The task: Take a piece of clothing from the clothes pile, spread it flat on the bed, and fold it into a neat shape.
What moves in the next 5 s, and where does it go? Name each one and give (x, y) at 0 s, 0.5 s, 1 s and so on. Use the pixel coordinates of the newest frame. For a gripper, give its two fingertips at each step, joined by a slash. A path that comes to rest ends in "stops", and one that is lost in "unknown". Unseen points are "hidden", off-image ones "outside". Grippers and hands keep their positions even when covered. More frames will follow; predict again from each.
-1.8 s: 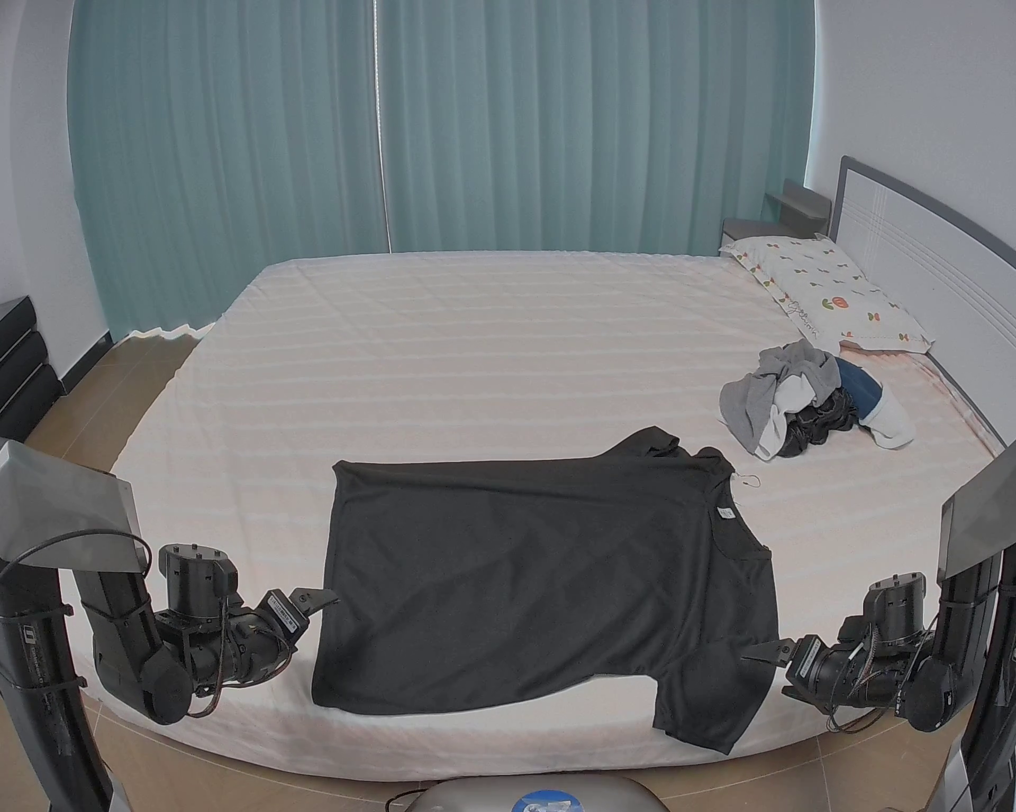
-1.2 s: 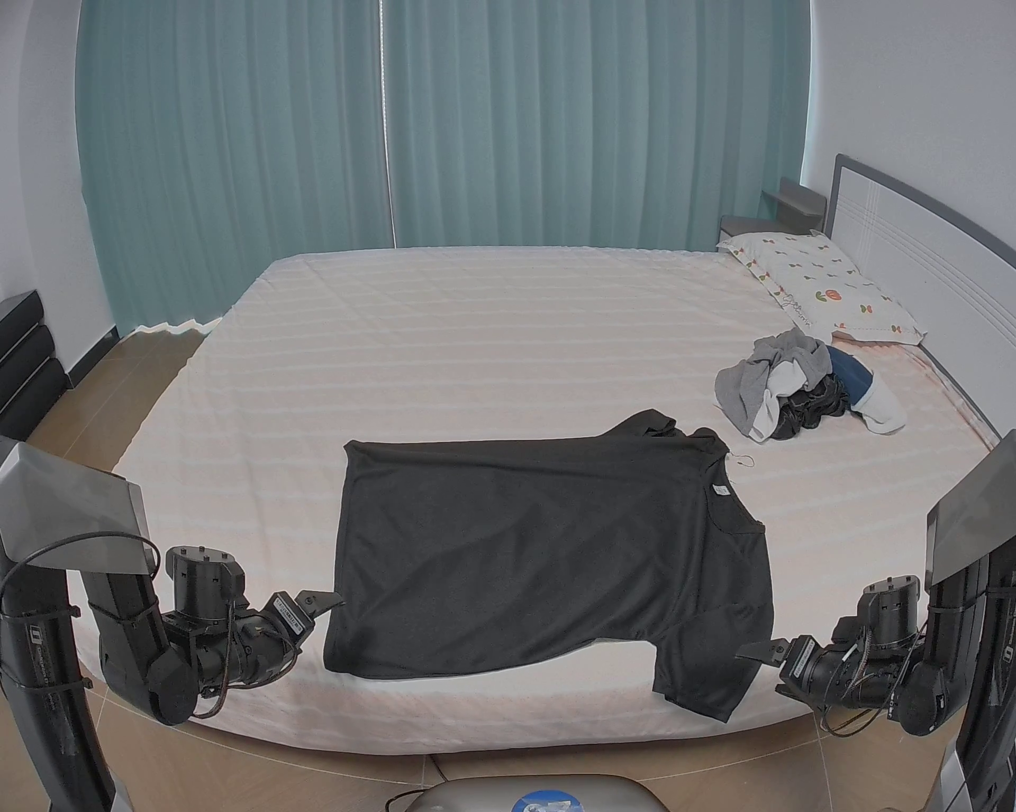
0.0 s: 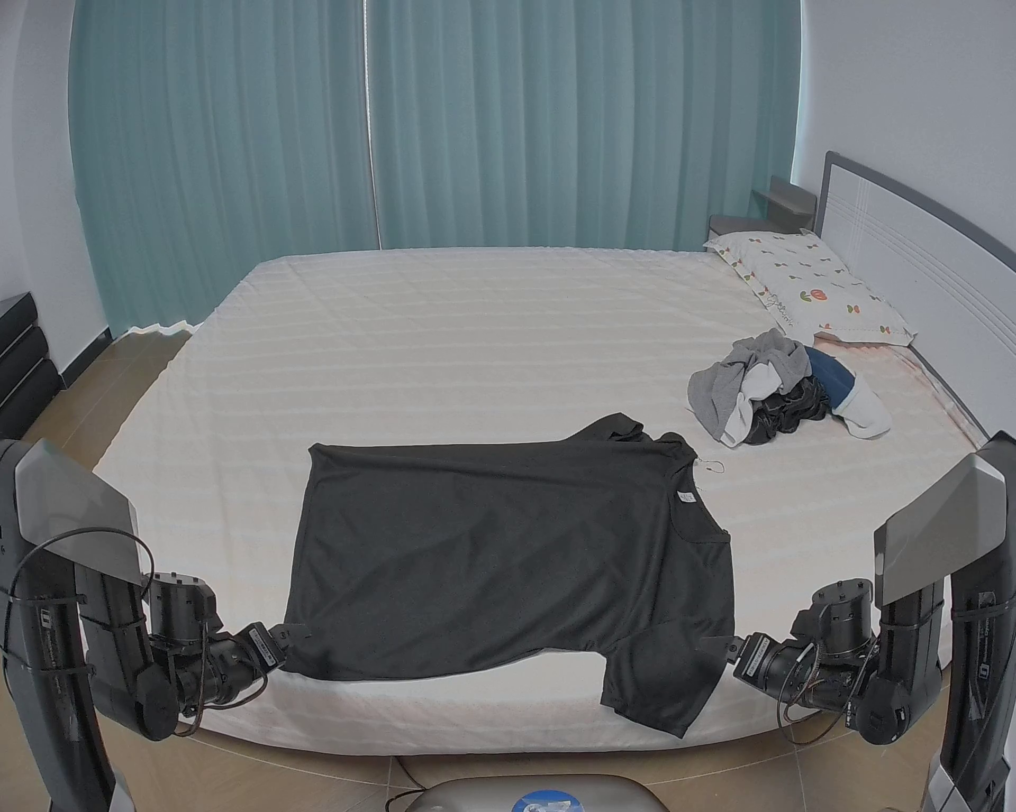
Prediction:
black T-shirt: (516, 557) (516, 557) (516, 557) (515, 556) (514, 555) (514, 554) (515, 554) (517, 559) (519, 572) (518, 589) (518, 607)
robot's left gripper: (258, 662)/(306, 629) (276, 670)/(331, 647) (283, 664)/(332, 640) (282, 653)/(284, 650) (277, 652)/(280, 649) (278, 648)/(280, 646) (278, 648)/(281, 645) (275, 648)/(278, 646) (266, 676)/(270, 674) (262, 701)/(265, 700) (254, 737)/(258, 736)
robot's right gripper: (703, 637)/(749, 665) (704, 657)/(751, 684) (703, 660)/(751, 686) (706, 685)/(757, 703) (696, 674)/(747, 692) (673, 650)/(725, 662) (707, 658)/(710, 659) (739, 679)/(741, 679) (752, 681)/(754, 681) (757, 700)/(760, 700) (769, 715)/(772, 714)

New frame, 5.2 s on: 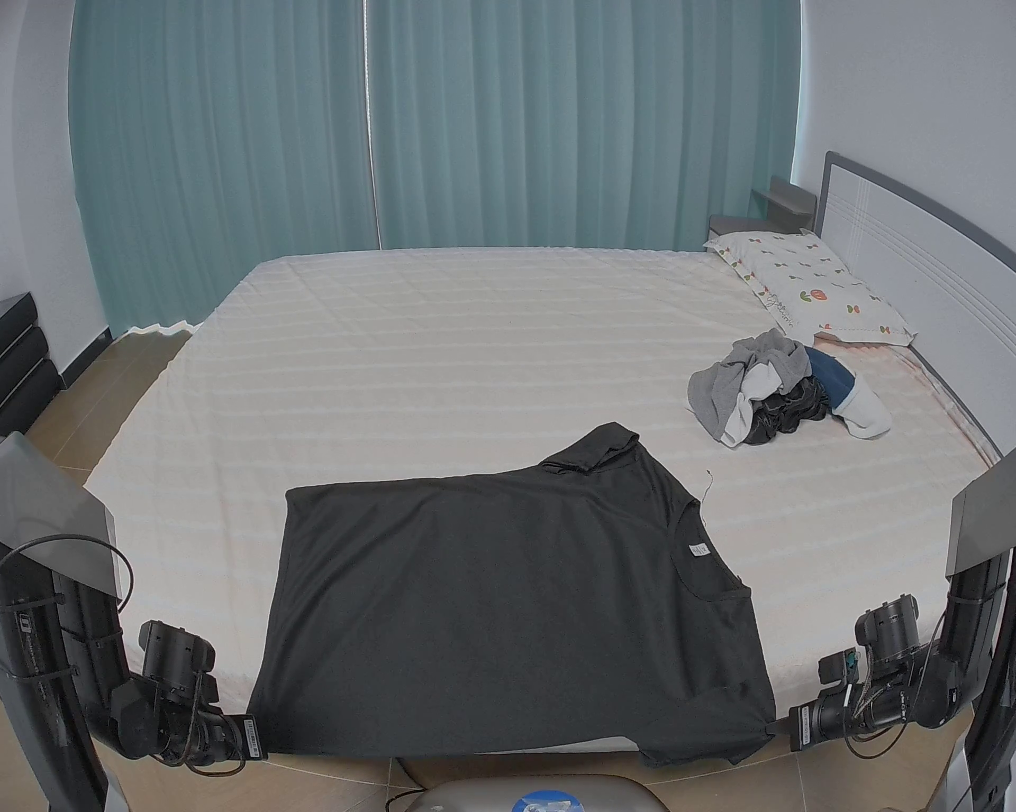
black T-shirt: (518, 614) (517, 602) (516, 591) (516, 579) (513, 574) (514, 565) (518, 584) (513, 576) stops
robot's left gripper: (252, 741)/(256, 741) (247, 743)/(252, 743) (239, 679)/(243, 678) (237, 627)/(240, 625) (239, 603)/(242, 600) (223, 573)/(225, 570) (233, 649)/(237, 647) (244, 607)/(247, 604) (259, 592)/(262, 589) (267, 591)/(270, 589) (275, 594)/(277, 592)
robot's right gripper: (772, 724)/(775, 723) (777, 722)/(780, 721) (775, 654)/(778, 653) (776, 622)/(779, 622) (778, 599)/(780, 599) (785, 620)/(788, 620) (786, 651)/(788, 650) (769, 600)/(772, 600) (751, 570)/(754, 570) (731, 563)/(734, 564) (717, 565)/(720, 566)

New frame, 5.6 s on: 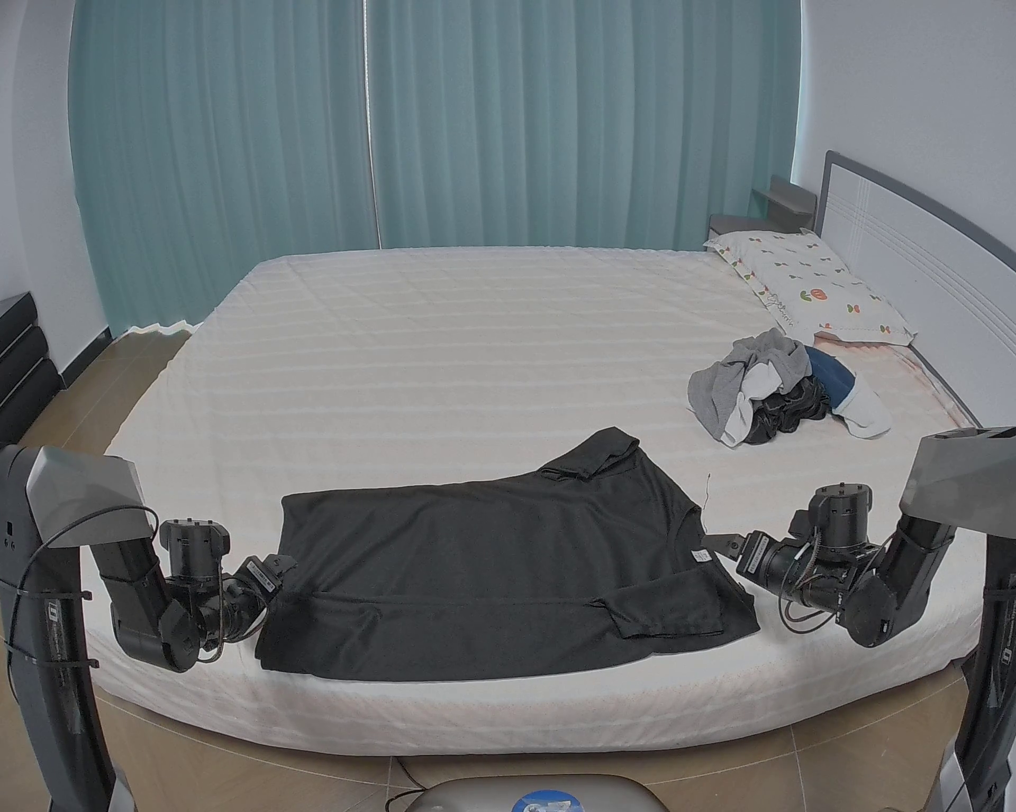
black T-shirt: (511, 573) (510, 590) (509, 607) (508, 615) stops
robot's left gripper: (254, 607)/(292, 562) (234, 599)/(260, 543) (242, 607)/(268, 552) (237, 630)/(278, 593) (254, 636)/(296, 607) (257, 632)/(260, 630) (258, 635)/(261, 633) (258, 634)/(261, 632) (259, 634)/(261, 632) (259, 634)/(261, 632) (248, 642)/(272, 626)
robot's right gripper: (707, 536)/(752, 563) (733, 555)/(765, 601) (732, 584)/(763, 624) (722, 621)/(757, 655) (719, 631)/(756, 662) (718, 624)/(756, 654) (709, 594)/(751, 618) (693, 597)/(737, 618) (697, 606)/(728, 617) (729, 609)/(732, 610) (708, 598)/(746, 618)

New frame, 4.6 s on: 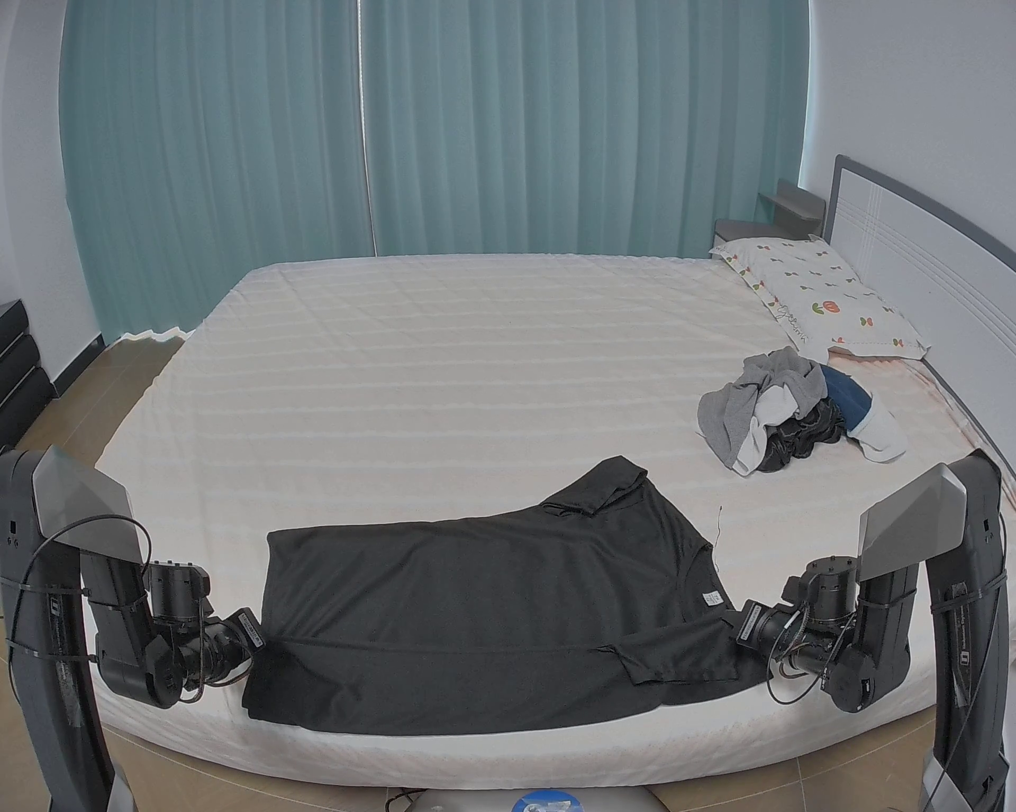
black T-shirt: (508, 617) (508, 617) (508, 617) (508, 598) (506, 590) (538, 593) (541, 622) (535, 631) (529, 641) stops
robot's left gripper: (259, 634)/(261, 632) (241, 647)/(281, 620) (238, 629)/(283, 599) (239, 636)/(283, 605) (232, 625)/(275, 591) (233, 626)/(276, 593) (242, 626)/(285, 592) (255, 631)/(298, 596) (257, 637)/(301, 603) (250, 606)/(293, 569) (259, 539)/(300, 500)
robot's right gripper: (729, 609)/(732, 610) (707, 592)/(749, 619) (719, 589)/(752, 626) (718, 593)/(752, 627) (721, 587)/(755, 623) (739, 556)/(767, 597) (736, 555)/(765, 597) (729, 562)/(759, 603) (729, 563)/(759, 604) (724, 573)/(754, 613) (719, 582)/(751, 620)

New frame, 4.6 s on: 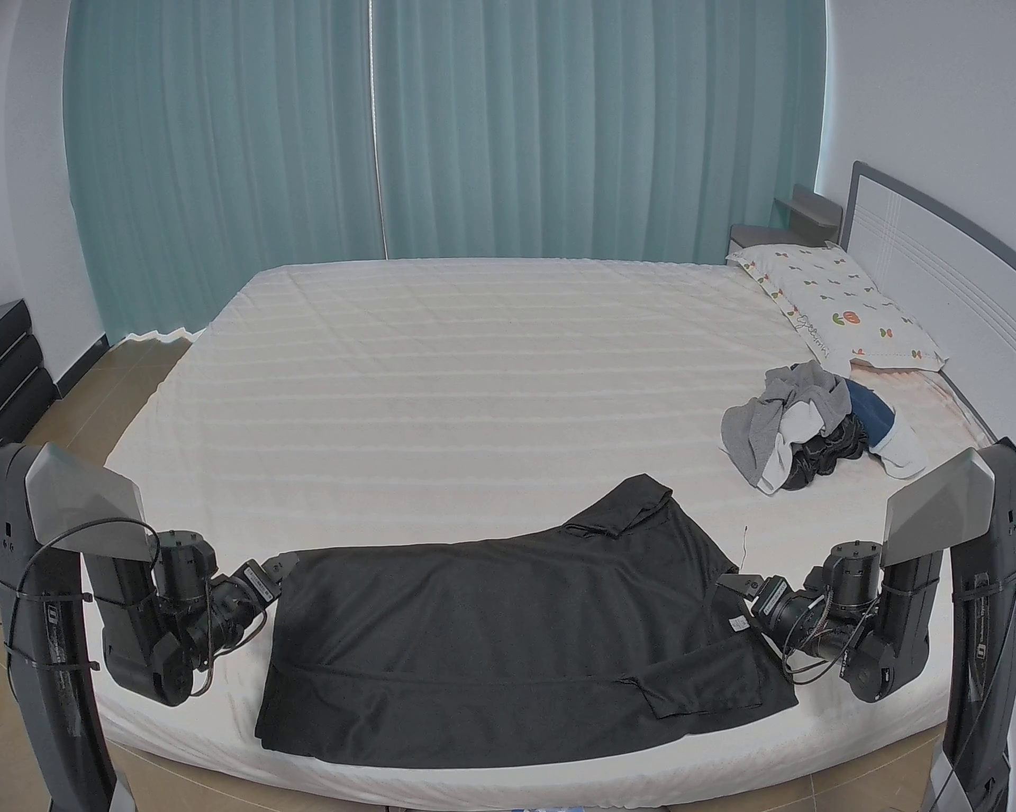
robot's left gripper: (250, 595)/(292, 557) (263, 540)/(305, 503) (273, 563)/(317, 531) (297, 549)/(300, 547) (296, 548)/(299, 545) (295, 545)/(298, 543) (295, 547)/(298, 545) (294, 547)/(297, 544) (287, 538)/(290, 536) (269, 523)/(271, 521) (265, 527)/(268, 525)
robot's right gripper: (723, 575)/(753, 615) (719, 582)/(751, 621) (717, 585)/(749, 623) (713, 574)/(746, 611) (683, 526)/(723, 558) (667, 501)/(717, 521) (662, 492)/(711, 509) (684, 508)/(688, 509) (693, 494)/(696, 495) (721, 478)/(723, 479) (730, 482)/(732, 483)

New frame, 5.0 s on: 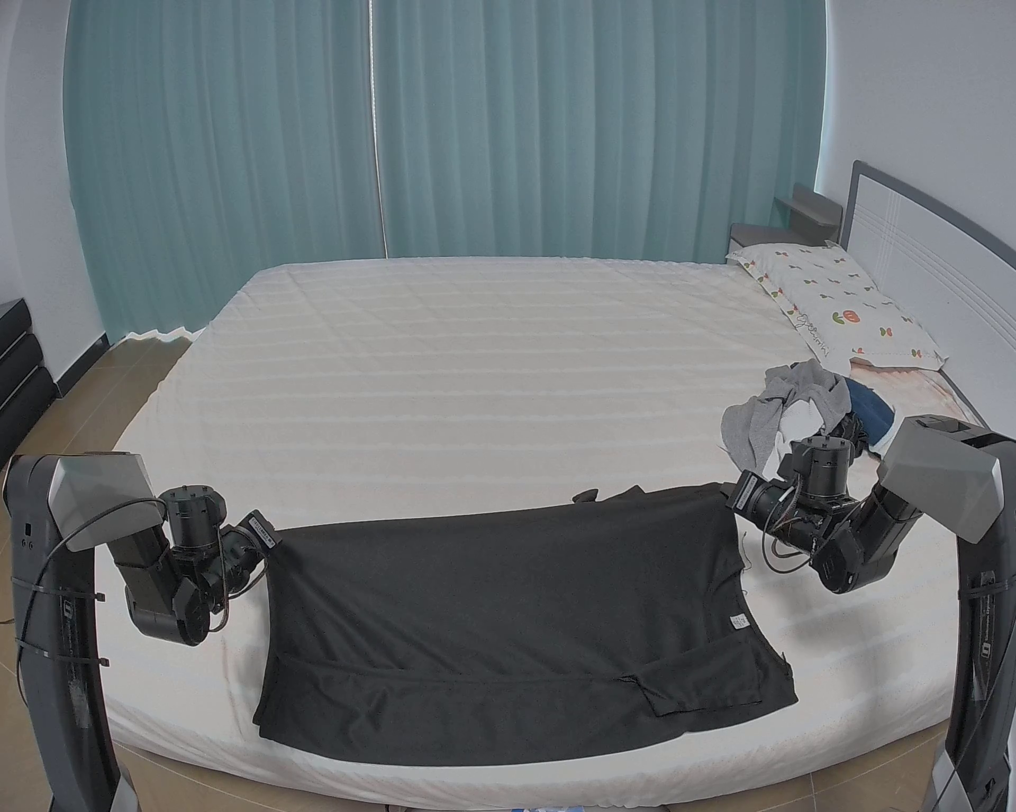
black T-shirt: (522, 626) (521, 633) (521, 644) (523, 661) stops
robot's left gripper: (265, 527)/(268, 525) (258, 525)/(260, 523) (263, 540)/(266, 539) (261, 585)/(264, 585) (272, 634)/(275, 635) (251, 632)/(301, 643) (242, 603)/(281, 591) (257, 603)/(298, 578) (266, 601)/(310, 574) (274, 595)/(289, 588) (267, 574)/(270, 572)
robot's right gripper: (730, 482)/(732, 483) (733, 503)/(736, 505) (745, 524)/(747, 526) (754, 587)/(757, 587) (754, 626)/(757, 626) (737, 622)/(771, 629) (737, 583)/(775, 609) (733, 577)/(768, 610) (731, 582)/(766, 615) (728, 581)/(763, 613) (722, 557)/(758, 592)

